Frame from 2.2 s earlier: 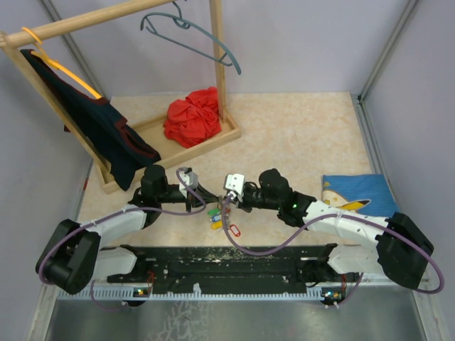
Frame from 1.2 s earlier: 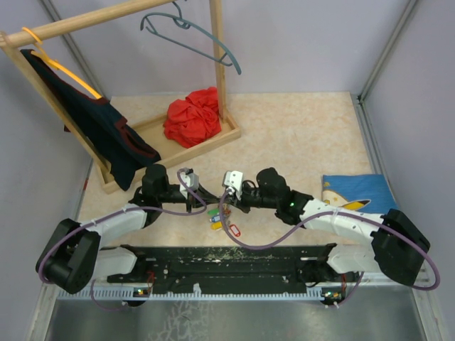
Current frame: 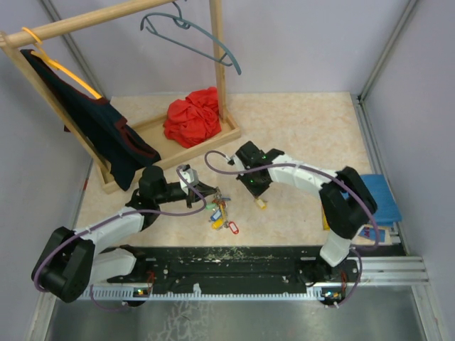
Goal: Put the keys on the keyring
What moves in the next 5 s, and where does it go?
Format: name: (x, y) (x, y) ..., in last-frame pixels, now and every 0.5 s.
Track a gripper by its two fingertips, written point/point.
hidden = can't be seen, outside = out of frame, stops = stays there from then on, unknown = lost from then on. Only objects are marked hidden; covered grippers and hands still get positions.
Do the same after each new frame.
key with yellow tag: (260, 202) (253, 197) (253, 197) (254, 197) (254, 198) (254, 198) (254, 199) (248, 194) (238, 193) (225, 197) (223, 196)
robot's right gripper: (256, 196)/(256, 196) (247, 191)/(250, 187) (249, 188)/(255, 184) (250, 189)/(254, 187) (249, 192)/(252, 191) (249, 191)/(250, 191) (250, 192)/(250, 192) (245, 189)/(246, 189) (239, 187)/(239, 187) (225, 190)/(225, 190) (224, 191)/(224, 190)

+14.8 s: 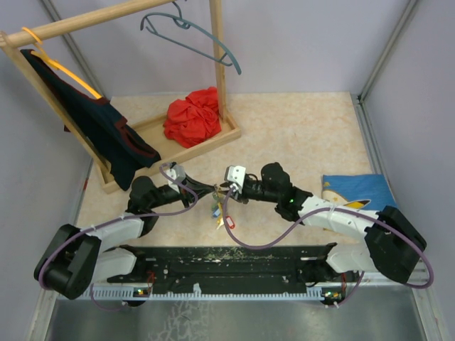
key with yellow tag: (219, 195) (218, 195) (218, 195) (220, 199) (221, 202) (222, 205) (225, 208) (226, 209) (226, 208) (226, 207) hidden
robot's left gripper: (214, 188)/(214, 188) (214, 189)/(214, 189) (215, 189)/(215, 189) (214, 186)/(215, 190) (211, 181)/(215, 193) (218, 187)/(219, 196) (220, 194)/(220, 194) stops

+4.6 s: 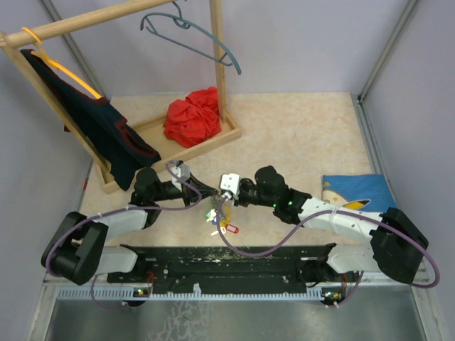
large keyring with colourful tagged keys: (220, 214) (220, 215) (220, 216) (220, 216) (220, 217) (220, 217) (220, 216) (220, 216) (222, 213) (230, 209) (238, 205)
key with yellow tag: (226, 207) hidden hidden hidden hidden hidden hidden hidden hidden hidden (259, 186)
robot's left gripper: (217, 192)/(217, 192) (217, 192)/(217, 192) (216, 190)/(216, 192) (215, 185)/(217, 196) (218, 190)/(218, 193) (219, 193)/(219, 193) (217, 191)/(217, 191) (217, 190)/(217, 190) (209, 173)/(214, 186) (186, 161)/(203, 172) (163, 171)/(183, 173)
robot's right gripper: (220, 192)/(221, 191) (220, 192)/(220, 192) (219, 192)/(219, 192) (221, 191)/(221, 190) (220, 192)/(220, 191) (221, 191)/(221, 190) (221, 191)/(222, 190) (219, 193)/(219, 192) (227, 183)/(227, 183) (251, 180)/(251, 180) (263, 182)/(278, 177)

